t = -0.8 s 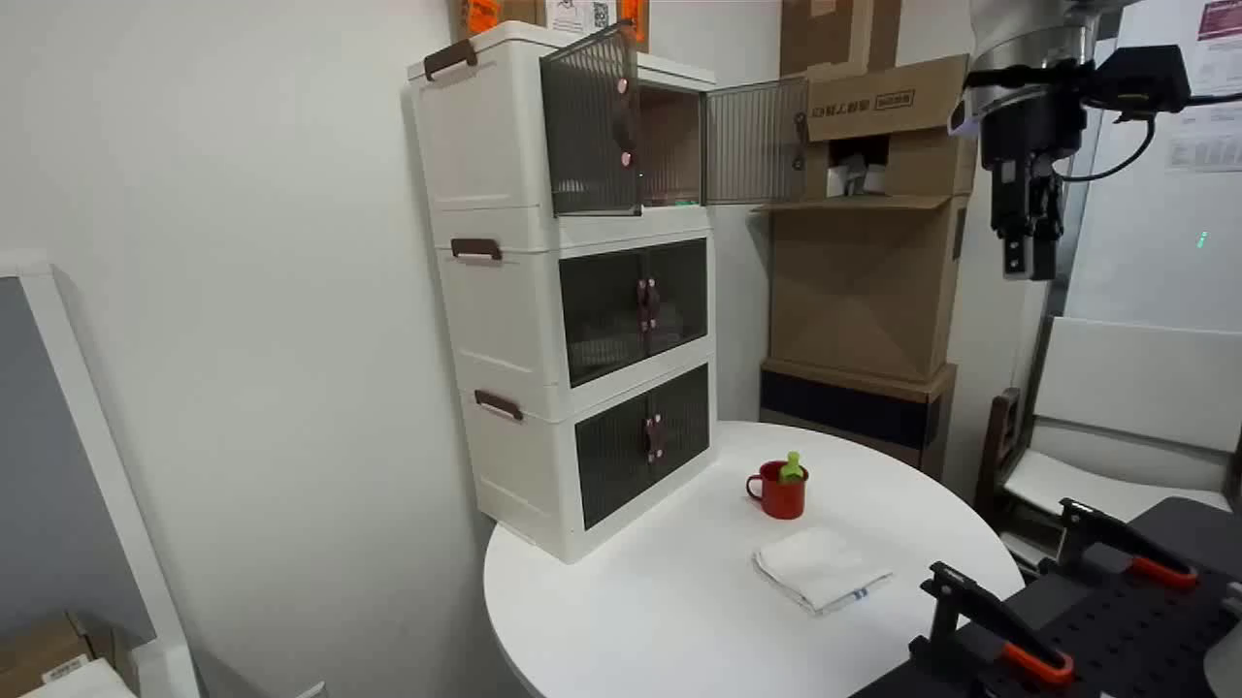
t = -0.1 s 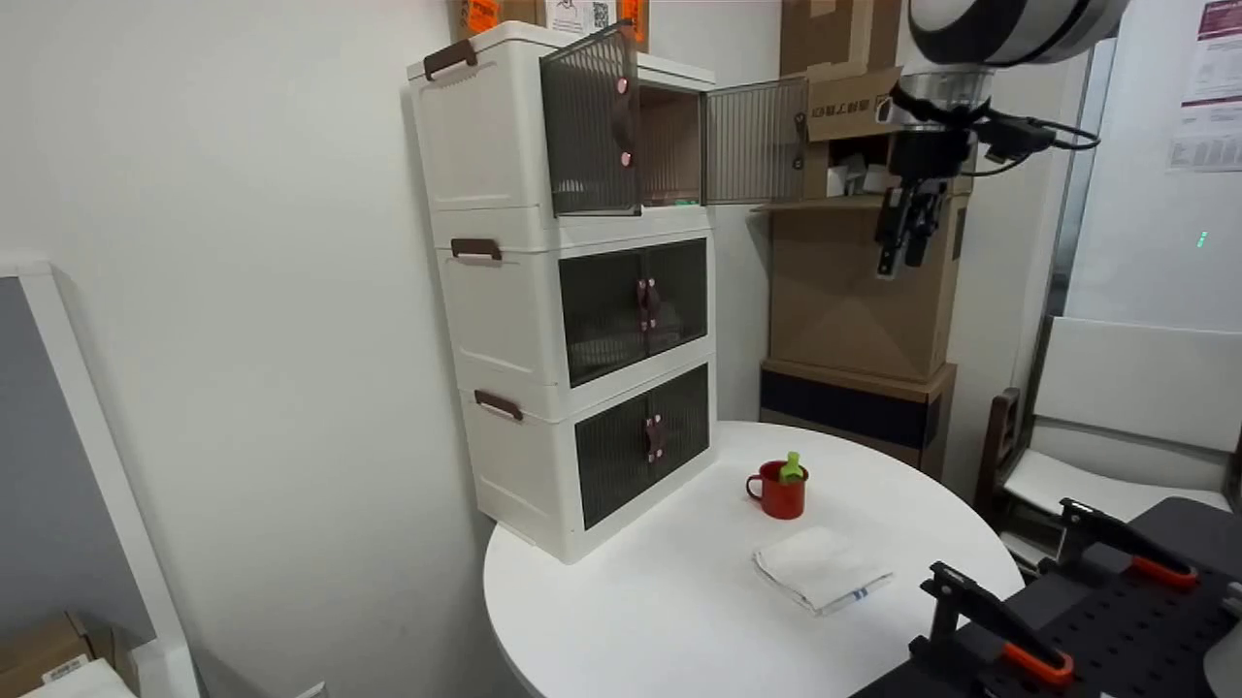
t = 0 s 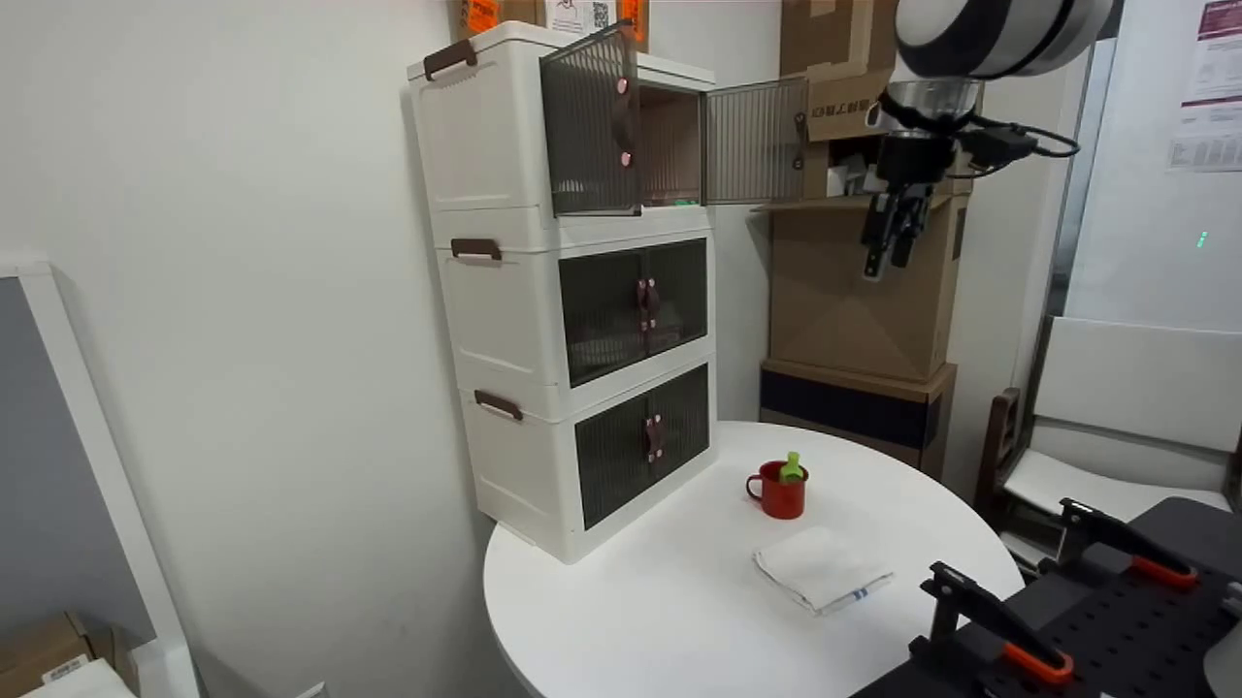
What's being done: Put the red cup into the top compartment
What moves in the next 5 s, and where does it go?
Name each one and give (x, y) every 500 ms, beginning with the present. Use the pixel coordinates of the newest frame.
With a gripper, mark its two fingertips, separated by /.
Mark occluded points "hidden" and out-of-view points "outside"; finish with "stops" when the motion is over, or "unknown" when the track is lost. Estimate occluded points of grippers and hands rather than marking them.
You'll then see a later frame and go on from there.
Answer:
red cup with green item inside: (780, 491) (780, 491) (780, 491) (780, 491) (780, 491) (780, 491) (779, 491) (767, 491) (754, 475) (746, 406) (747, 318)
gripper: (899, 266)/(873, 279) (809, 308)/(789, 323) (784, 378)/(765, 396) (778, 426)/(763, 449) (777, 444)/(769, 474) (784, 472)/(777, 504) (783, 483)/(778, 509) (780, 497)/(778, 504) (750, 484)/(750, 486) (756, 416)/(756, 418) (757, 321)/(757, 323)

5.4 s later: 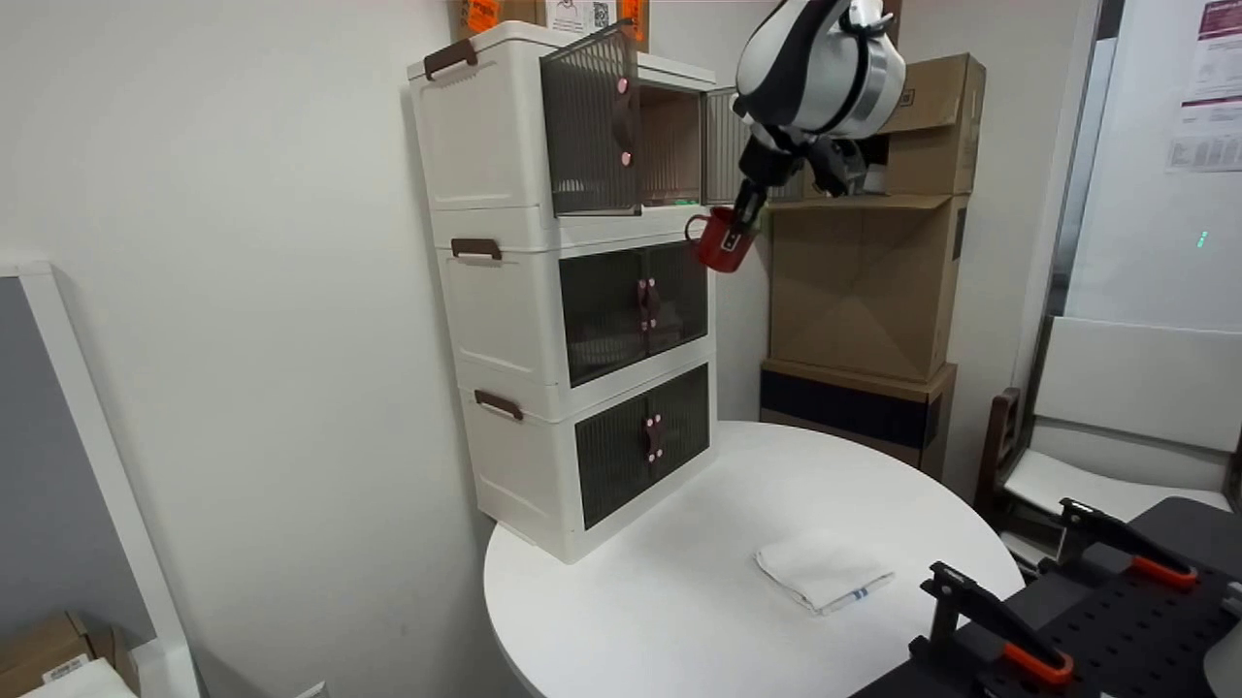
red cup with green item inside: (722, 240) (698, 166) (677, 132) (665, 165) (659, 177) (653, 187) (647, 189) (642, 191) (637, 195) stops
gripper: (725, 245)/(725, 246) (696, 170)/(695, 172) (679, 139)/(677, 140) (661, 169)/(659, 170) (652, 182)/(650, 183) (648, 197)/(647, 199) (645, 197)/(642, 200) (648, 179)/(632, 190) (649, 158)/(626, 174) (641, 135)/(617, 148) (678, 137)/(657, 139)

